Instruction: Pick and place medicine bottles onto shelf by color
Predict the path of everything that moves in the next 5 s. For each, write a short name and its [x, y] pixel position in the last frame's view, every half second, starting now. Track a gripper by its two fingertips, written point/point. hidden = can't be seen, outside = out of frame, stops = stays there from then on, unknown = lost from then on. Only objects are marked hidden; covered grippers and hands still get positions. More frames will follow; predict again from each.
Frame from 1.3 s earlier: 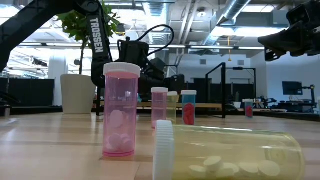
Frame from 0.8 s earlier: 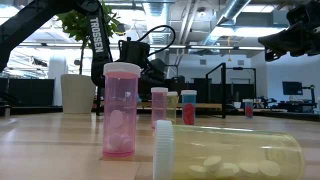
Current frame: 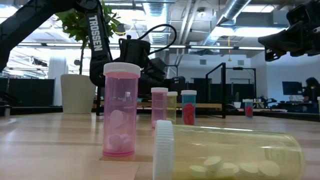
robot's left gripper: [174, 93]/[178, 93] [170, 93]/[175, 93] [169, 94]/[174, 94] [169, 94]/[173, 94] [168, 97]/[173, 97] [167, 95]/[174, 95] [167, 88]/[175, 88] [167, 75]/[177, 75] [173, 66]/[181, 65] [169, 61]/[175, 57] [171, 76]/[176, 74]

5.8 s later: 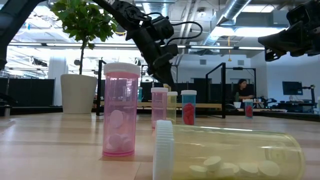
yellow pill bottle: [167, 93] [167, 93] [167, 93] [161, 93] [151, 94] stops
robot's left gripper: [171, 88]/[174, 87] [167, 90]/[170, 90] [168, 90]/[169, 90] [163, 90]/[164, 90] [153, 91]/[154, 91] [152, 91]/[153, 91] [150, 92]/[152, 92] [152, 89]/[154, 89] [157, 75]/[160, 74] [176, 58]/[180, 55] [168, 51]/[177, 45]

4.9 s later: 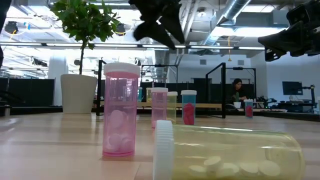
yellow pill bottle: [171, 109] [171, 109] [171, 109] [171, 109] [172, 108] [174, 107] [165, 101] [148, 93] [134, 89] [128, 91] [126, 91]
robot's left gripper: [174, 49]/[182, 44] [140, 57]/[151, 53] [155, 75]/[164, 71] [163, 84]/[172, 83] [170, 98]/[179, 98] [173, 98]/[177, 98] [179, 81]/[184, 79] [151, 70]/[153, 69] [137, 84]/[139, 84] [133, 85]/[136, 85] [137, 84]/[138, 84]

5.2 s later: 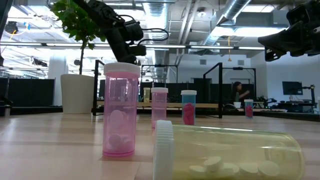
robot's left gripper: [138, 84]/[138, 84] [138, 85]/[137, 85] [139, 88]/[138, 89] [138, 89]/[137, 90] [144, 74]/[143, 74] [161, 55]/[163, 52] [139, 40]/[149, 32] [26, 14]/[45, 10] outside outside outside

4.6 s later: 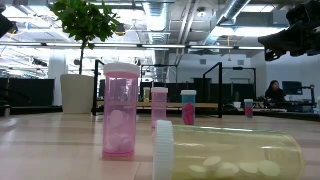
blue bottle with red pills: hidden hidden hidden [74, 62] [101, 69] [121, 77] [121, 85] [120, 87] [120, 89] [120, 91] [120, 93]
robot's left gripper: outside outside outside [70, 54]/[79, 49] [127, 64]/[132, 61] [123, 74]/[124, 73] [118, 83]/[116, 82] [120, 84]/[118, 84] [119, 85]/[117, 84] [119, 85]/[117, 84] [118, 87]/[116, 87]

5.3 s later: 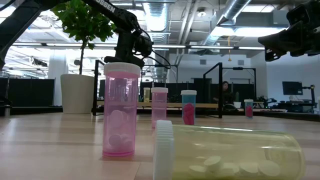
robot's left gripper: [119, 88]/[117, 87] [122, 85]/[120, 84] [139, 68]/[137, 67] [153, 53]/[155, 50] [115, 17]/[120, 5] outside outside outside outside outside outside

